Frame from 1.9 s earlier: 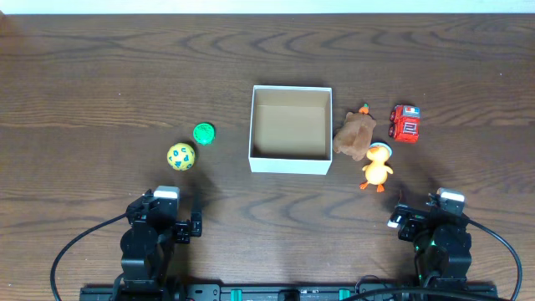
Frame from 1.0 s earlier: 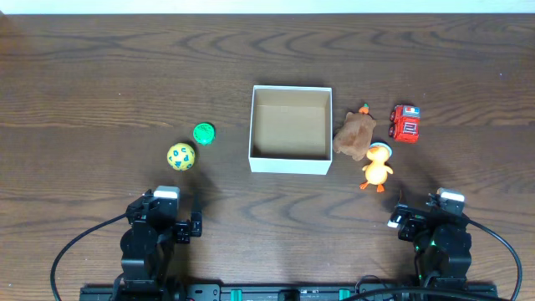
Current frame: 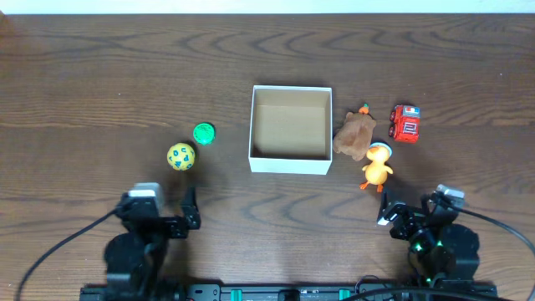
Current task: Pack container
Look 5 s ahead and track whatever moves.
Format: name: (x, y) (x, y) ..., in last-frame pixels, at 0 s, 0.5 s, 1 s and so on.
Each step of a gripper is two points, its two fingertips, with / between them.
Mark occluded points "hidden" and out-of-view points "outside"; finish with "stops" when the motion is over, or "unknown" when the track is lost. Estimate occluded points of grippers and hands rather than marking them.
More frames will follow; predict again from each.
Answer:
brown capybara plush: (354, 134) (354, 134) (354, 134) (353, 134) (362, 121) (328, 106) (285, 117) (278, 120) stops
yellow toy duck with blue hat: (377, 166) (377, 166) (377, 166) (377, 166) (390, 168) (396, 168) stops
robot's left gripper: (147, 183)/(192, 184) (137, 147)/(185, 142) (140, 157)/(183, 149) (141, 163)/(184, 155) stops
robot's right gripper: (386, 188)/(422, 196) (397, 149)/(440, 161) (360, 117)/(401, 121) (338, 124)/(372, 129) (355, 130)/(368, 132) (332, 94)/(337, 94) (278, 107)/(285, 108) (262, 109)/(291, 112) (304, 89)/(340, 93) (410, 97)/(451, 115) (393, 123)/(427, 137)

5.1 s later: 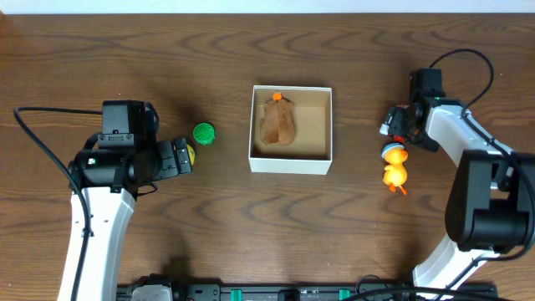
red toy fire truck: (405, 124) (405, 124) (385, 116) (338, 95) (312, 105) (306, 117) (306, 125) (306, 125) (306, 125) (306, 125) hidden
yellow toy duck with blue hat: (395, 168) (395, 168) (395, 168) (395, 168) (395, 168) (395, 168) (395, 168) (395, 168) (376, 158) (331, 132) (298, 135)
robot's right gripper: (392, 128)/(424, 140) (396, 129)/(418, 138) (397, 117)/(420, 125) (324, 109)/(351, 110) (298, 116)/(321, 118) (298, 103)/(329, 106) (392, 116)/(425, 130) (386, 147)/(419, 157) (391, 167)/(397, 168) (346, 126)/(346, 126) (295, 137)/(295, 137)

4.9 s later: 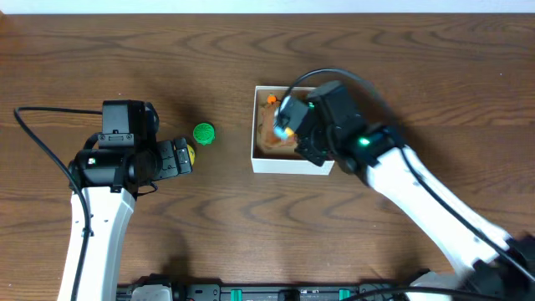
yellow toy duck with blue hat: (297, 132) (302, 148) (304, 157) stops
yellow ball with blue markings: (181, 156) (181, 156) (181, 156) (181, 156) (181, 156) (180, 156) (179, 156) (197, 145) (246, 117) (264, 126) (268, 146)
robot's left gripper: (141, 163)/(184, 155) (141, 163)/(184, 155) (141, 163)/(184, 155) (141, 162)/(184, 154) (145, 154)/(188, 146) (159, 163)/(197, 157) (169, 158)/(188, 156) (169, 143)/(186, 142) (236, 114)/(253, 120) (256, 128)/(278, 137) (234, 119)/(272, 134)
robot's right gripper: (299, 132)/(299, 132) (302, 149)/(305, 141) (293, 147)/(317, 113) (388, 128)/(429, 140) (404, 147)/(437, 174) (402, 152)/(434, 180) stops

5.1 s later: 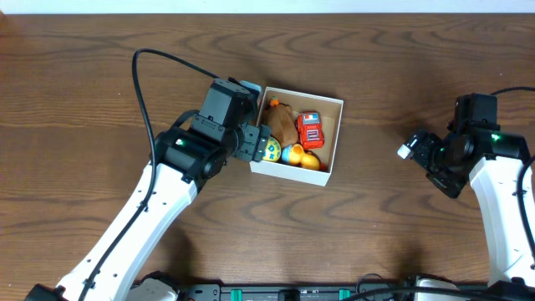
round green toy: hidden (204, 133) (204, 133) hidden (204, 133) (204, 133) (204, 133) (204, 133) (231, 119) (267, 125) hidden
robot's left gripper: (230, 122)/(264, 134) (256, 137)/(264, 140) (262, 144)/(267, 147) (213, 128)/(245, 139) (171, 133)/(205, 132) (179, 133)/(212, 132) (188, 135)/(218, 134) (194, 136)/(213, 135) (196, 115)/(217, 116) (281, 129)/(300, 139) (278, 129)/(313, 149)

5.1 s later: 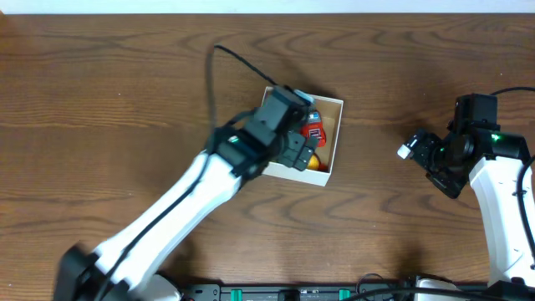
robot's left gripper: (273, 124)/(310, 145) (223, 122)/(267, 140) (219, 115)/(264, 134) (152, 121)/(202, 129) (157, 174)/(201, 180) (166, 179)/(208, 188) stops
robot's right gripper: (402, 152)/(433, 180) (402, 152)/(433, 181) (402, 152)/(433, 181) (402, 152)/(433, 181) (401, 152)/(433, 181) (401, 153)/(433, 181) (401, 153)/(433, 181) (401, 153)/(433, 181) (405, 136)/(449, 150) (398, 180)/(444, 183) (396, 190)/(440, 193)

